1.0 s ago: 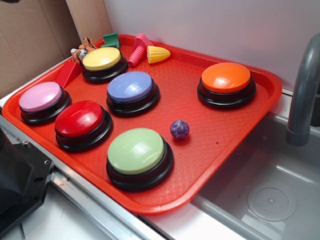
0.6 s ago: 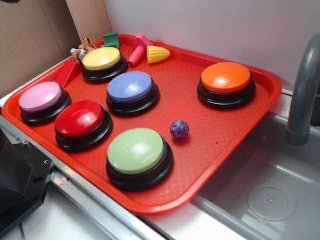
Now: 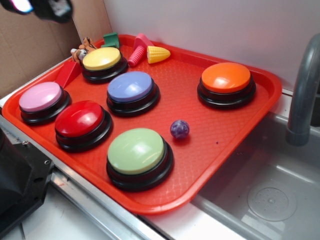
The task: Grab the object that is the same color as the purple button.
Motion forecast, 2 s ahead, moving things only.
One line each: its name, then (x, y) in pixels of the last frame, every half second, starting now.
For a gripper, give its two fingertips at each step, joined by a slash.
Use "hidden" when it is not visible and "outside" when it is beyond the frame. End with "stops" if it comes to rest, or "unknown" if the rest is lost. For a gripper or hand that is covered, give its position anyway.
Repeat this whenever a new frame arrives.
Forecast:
robot's right gripper: (39, 15)/(70, 20) (108, 44)/(145, 47) (154, 89)/(193, 93) (166, 122)/(204, 129) (170, 133)/(206, 140)

